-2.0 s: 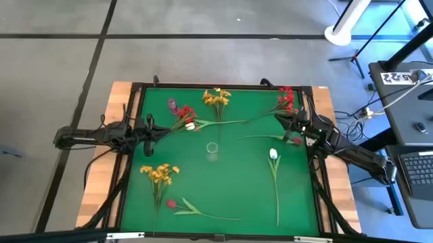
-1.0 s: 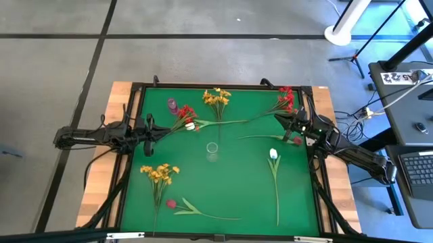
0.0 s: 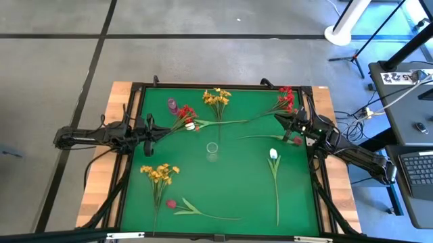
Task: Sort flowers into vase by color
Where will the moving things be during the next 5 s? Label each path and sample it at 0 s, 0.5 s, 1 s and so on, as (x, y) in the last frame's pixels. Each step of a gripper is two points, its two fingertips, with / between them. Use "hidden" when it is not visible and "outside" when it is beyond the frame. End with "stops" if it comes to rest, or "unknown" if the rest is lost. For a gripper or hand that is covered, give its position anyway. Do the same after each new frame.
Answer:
robot's right gripper: (275, 116)/(275, 115) (275, 116)/(275, 115) (275, 116)/(275, 115) (275, 116)/(275, 115) (275, 116)/(275, 115) (275, 116)/(275, 115) (275, 115)/(276, 114) (281, 109)/(281, 108) (282, 121)/(282, 120) (284, 143)/(285, 143) (280, 165)/(281, 165)

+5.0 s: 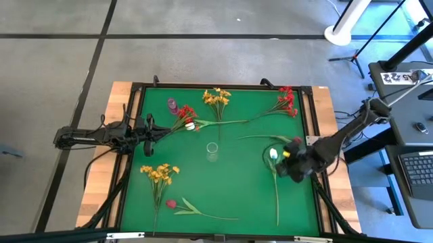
white tulip: (275, 177) (275, 177) (275, 177) (269, 165) (256, 148) (238, 136) (223, 131) (210, 125) (212, 125) (208, 132) (212, 128)
robot's right gripper: (280, 165)/(281, 165) (274, 181)/(279, 178) (273, 178)/(279, 175) (273, 170)/(273, 170) (258, 144)/(258, 144) (230, 143)/(230, 143) (211, 126)/(211, 126) (209, 126)/(209, 126) (211, 127)/(211, 127) (208, 134)/(208, 133) (222, 142)/(223, 131)

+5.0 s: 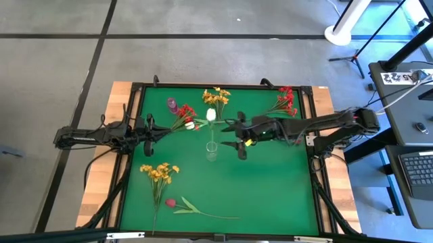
white tulip: (210, 124) (210, 124) (210, 124) (210, 124) (210, 123) (210, 123) (210, 122) (213, 114) (211, 100) (214, 100) (226, 124)
robot's right gripper: (222, 142)/(223, 131) (233, 126)/(236, 116) (228, 120)/(230, 111) (229, 125)/(231, 116) (230, 124)/(231, 119) (229, 124)/(230, 121) (230, 125)/(232, 120) (234, 120)/(234, 120) (235, 110)/(236, 110) (237, 108)/(237, 108) (230, 139)/(230, 139)

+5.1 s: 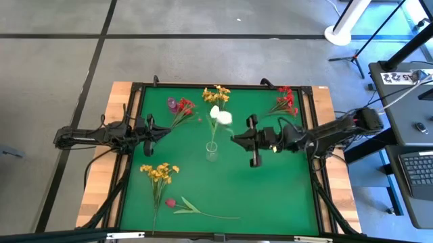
white tulip: (229, 130) (213, 130) (201, 134) (200, 134) (199, 132) (196, 137) stops
robot's left gripper: (170, 131)/(170, 131) (170, 130)/(170, 130) (170, 130)/(170, 130) (170, 130)/(170, 130) (170, 130)/(170, 130) (170, 130)/(170, 130) (170, 130)/(170, 130) (166, 124)/(166, 125) (172, 122)/(173, 123) (170, 124)/(175, 130) (167, 127)/(171, 132)
robot's right gripper: (231, 140)/(231, 140) (216, 137)/(216, 137) (209, 140)/(209, 140) (208, 140)/(208, 140) (208, 140)/(208, 140) (206, 143)/(206, 141) (207, 152)/(206, 144) (221, 166)/(217, 152) (236, 148)/(235, 134) (241, 148)/(240, 133) (241, 148)/(240, 134)

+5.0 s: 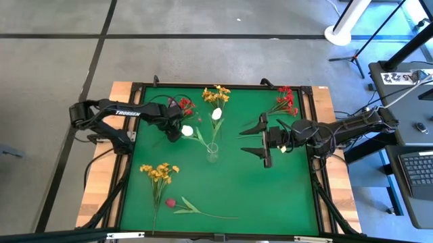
red flower bunch: (181, 115) (183, 111) (184, 96) (173, 79) (167, 70) (165, 66) (169, 67) (171, 73) (163, 77) stops
robot's left gripper: (167, 127)/(171, 132) (172, 128)/(173, 128) (177, 108)/(177, 108) (176, 95)/(176, 95) (167, 83)/(167, 83) (170, 82)/(170, 82) (173, 84)/(173, 84) (173, 89)/(175, 90) (168, 94)/(174, 97) (163, 98)/(169, 103) (169, 118)/(174, 123)

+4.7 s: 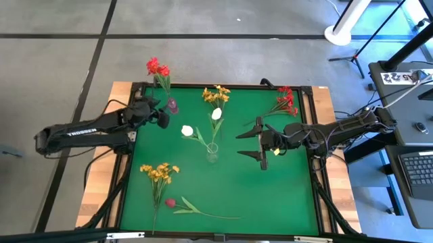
yellow flower bunch: (159, 184) (159, 184) (159, 184) (159, 184) (162, 181) (168, 175) (171, 158) (166, 159) (199, 166) (214, 164) (218, 148)
robot's left gripper: (162, 102)/(168, 106) (172, 137)/(175, 142) (158, 174)/(161, 177) (149, 191)/(154, 195) (156, 192)/(162, 196) (159, 188)/(160, 189) (159, 166)/(159, 166) (167, 168)/(167, 168) (191, 159)/(191, 159) (212, 174)/(212, 174) (216, 144)/(216, 144)

